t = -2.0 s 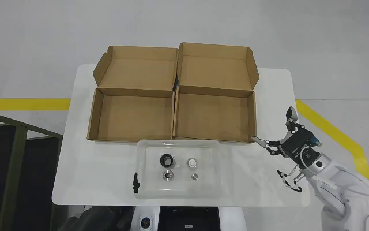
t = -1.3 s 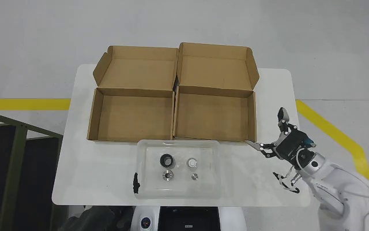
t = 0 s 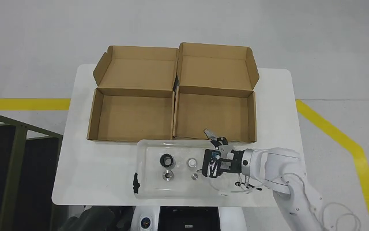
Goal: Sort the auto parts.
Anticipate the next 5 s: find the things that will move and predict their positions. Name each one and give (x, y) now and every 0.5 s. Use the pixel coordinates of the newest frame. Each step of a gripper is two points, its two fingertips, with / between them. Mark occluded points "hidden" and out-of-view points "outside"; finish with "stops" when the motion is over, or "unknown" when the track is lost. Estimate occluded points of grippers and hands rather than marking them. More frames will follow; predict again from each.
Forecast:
small white bottle: (193, 163) (193, 163) (193, 163) (193, 163) (193, 163) (192, 163) (192, 162) (191, 158) (187, 152) (195, 141) (204, 125)
robot's right gripper: (198, 174)/(204, 132) (191, 184)/(194, 141) (189, 188)/(189, 146) (189, 186)/(189, 149) (189, 179)/(191, 147) (188, 172)/(190, 150) (187, 167)/(188, 156) (186, 167)/(187, 154) (183, 160)/(185, 146) (192, 148)/(196, 134) (198, 132)/(203, 118)

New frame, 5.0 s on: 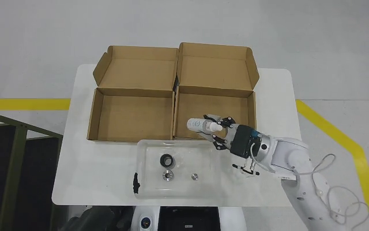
small white bottle: (204, 125) (201, 108) (198, 99) (194, 100) (193, 101) (193, 103) stops
robot's right gripper: (198, 132)/(203, 118) (196, 113)/(201, 101) (193, 103)/(197, 93) (188, 103)/(192, 93) (188, 103)/(192, 95) (185, 111)/(196, 86) (182, 128)/(193, 89) (184, 163)/(188, 119) (190, 183)/(193, 139) (189, 190)/(190, 149) (193, 191)/(195, 152)

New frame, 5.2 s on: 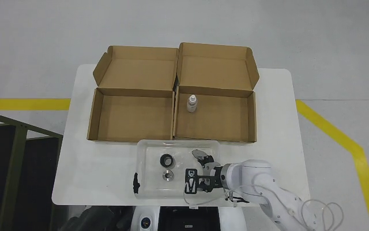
small silver metal part: hidden (195, 177) hidden hidden hidden hidden (188, 167) (183, 156) (190, 141) (200, 122) (203, 109)
robot's right gripper: (194, 192)/(195, 152) (192, 192)/(192, 155) (191, 189)/(192, 163) (193, 185)/(194, 165) (193, 179)/(193, 173) (190, 178)/(190, 172) (186, 170)/(186, 163) (180, 159)/(181, 152) (188, 147)/(189, 140) (196, 125)/(198, 119) (199, 110)/(201, 105)

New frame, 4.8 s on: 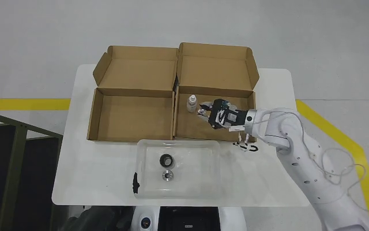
small silver metal part: (202, 111) (206, 105) stops
robot's right gripper: (198, 114)/(200, 108) (202, 107)/(204, 102) (200, 107)/(202, 103) (199, 109)/(203, 102) (198, 115)/(207, 93) (196, 141)/(205, 103) (180, 167)/(182, 126) (172, 179)/(172, 137) (164, 189)/(160, 147) (161, 187)/(158, 146) (161, 187)/(158, 146)

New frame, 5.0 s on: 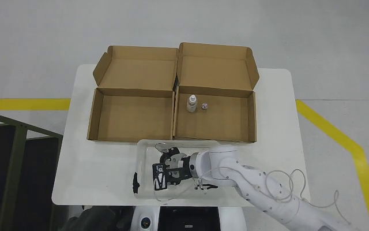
black cylindrical sleeve: (167, 161) (167, 161) (167, 161) hidden hidden hidden hidden hidden (159, 158) (157, 153) (155, 147)
robot's right gripper: (161, 187)/(158, 146) (160, 188)/(159, 147) (162, 185)/(163, 145) (162, 178)/(165, 146) (162, 171)/(165, 148) (164, 172)/(167, 147) (163, 171)/(166, 147) (161, 168)/(163, 151) (156, 171)/(157, 153) (155, 169)/(154, 150) (153, 161)/(154, 141)

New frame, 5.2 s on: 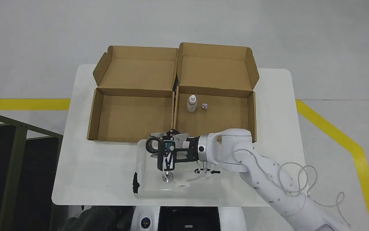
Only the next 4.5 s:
black cylindrical sleeve: (154, 145) (151, 125) (152, 115) (154, 105) (155, 105) hidden hidden hidden hidden (157, 107)
robot's right gripper: (152, 156)/(153, 135) (148, 136)/(150, 116) (148, 118)/(152, 100) (150, 111)/(154, 96) (151, 112)/(156, 97) (152, 113)/(156, 99) (150, 115)/(154, 97) (142, 125)/(145, 92) (145, 154)/(145, 116) (153, 176)/(151, 134)

